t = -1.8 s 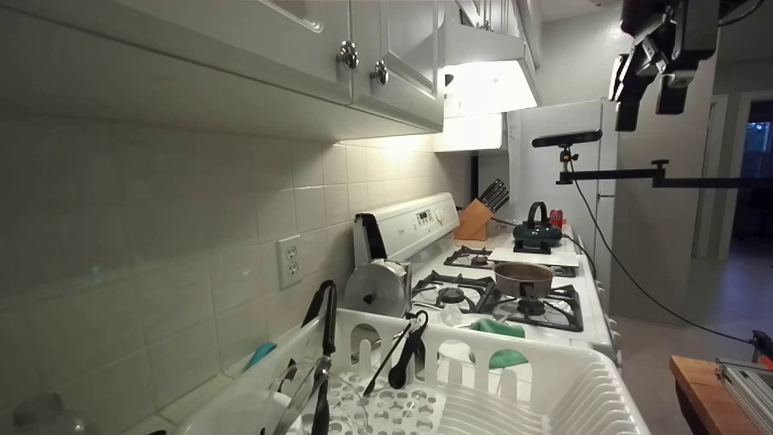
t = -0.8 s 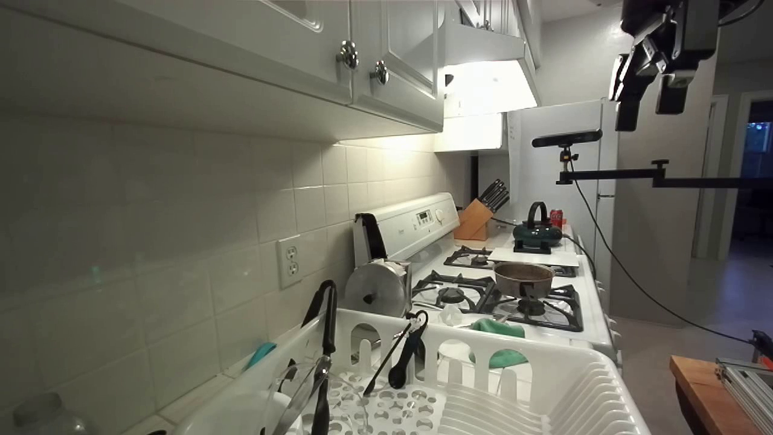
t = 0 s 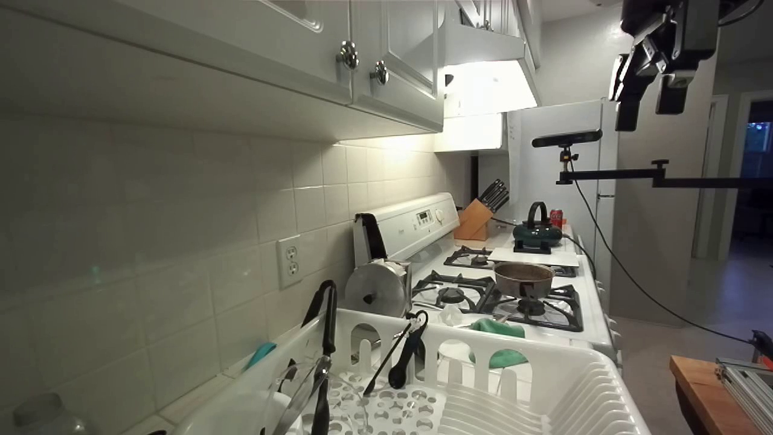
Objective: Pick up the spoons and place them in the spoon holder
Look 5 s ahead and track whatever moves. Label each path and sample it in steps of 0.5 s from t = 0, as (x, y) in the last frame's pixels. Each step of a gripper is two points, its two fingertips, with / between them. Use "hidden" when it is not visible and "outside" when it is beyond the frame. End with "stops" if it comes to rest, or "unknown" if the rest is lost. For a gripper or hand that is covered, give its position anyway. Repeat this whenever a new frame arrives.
black measuring spoon set: (403, 353) (403, 353) (403, 353) (403, 353) (403, 353) (403, 353) (403, 353) (402, 352) (400, 351) (395, 347) (388, 340)
gripper: (629, 131)/(668, 116) (629, 131)/(668, 116) (600, 142)/(620, 136) (521, 182)/(525, 189) (468, 237)/(466, 256) (445, 264)/(437, 289) (436, 293)/(427, 318) (431, 314)/(428, 325) (427, 321)/(427, 323) (424, 324)/(424, 326) (420, 316)/(419, 319)

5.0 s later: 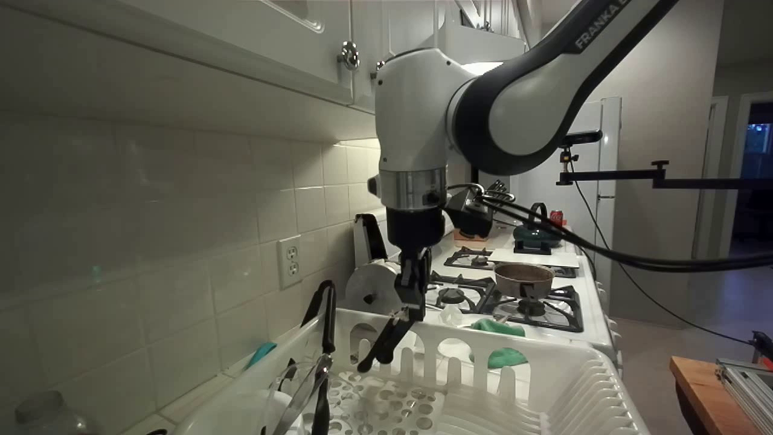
black measuring spoon set: (388, 340) (393, 316) (396, 306) (362, 318) (326, 328) (280, 327) (230, 344) (187, 372) (202, 386) (229, 414) (244, 427)
gripper: (420, 316)/(419, 319) (439, 291)/(438, 293) (427, 283)/(427, 286) (374, 284)/(375, 288) (326, 270)/(327, 274) (275, 271)/(277, 275) (219, 284)/(221, 290) (176, 290)/(178, 296) (189, 297)/(192, 303) (220, 333)/(223, 339) (249, 371)/(253, 378)

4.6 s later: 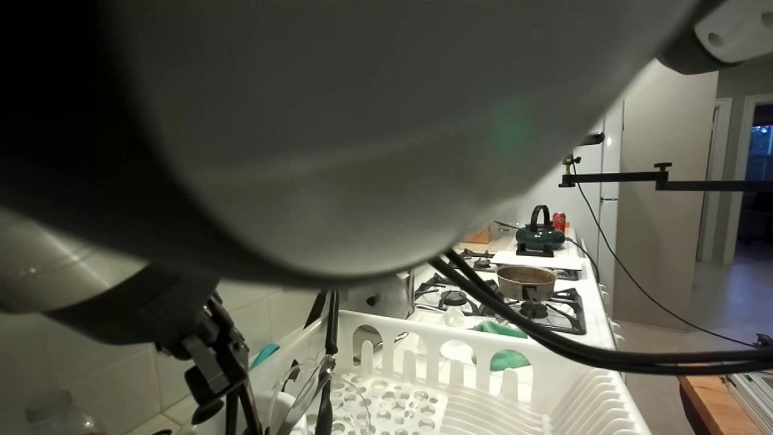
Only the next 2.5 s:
black measuring spoon set: (234, 421) (246, 428) (255, 433) stops
gripper: (226, 343)/(229, 349) (254, 366)/(260, 379) (268, 331)/(292, 381) (287, 313)/(291, 397) (385, 331)/(367, 434) (529, 356)/outside

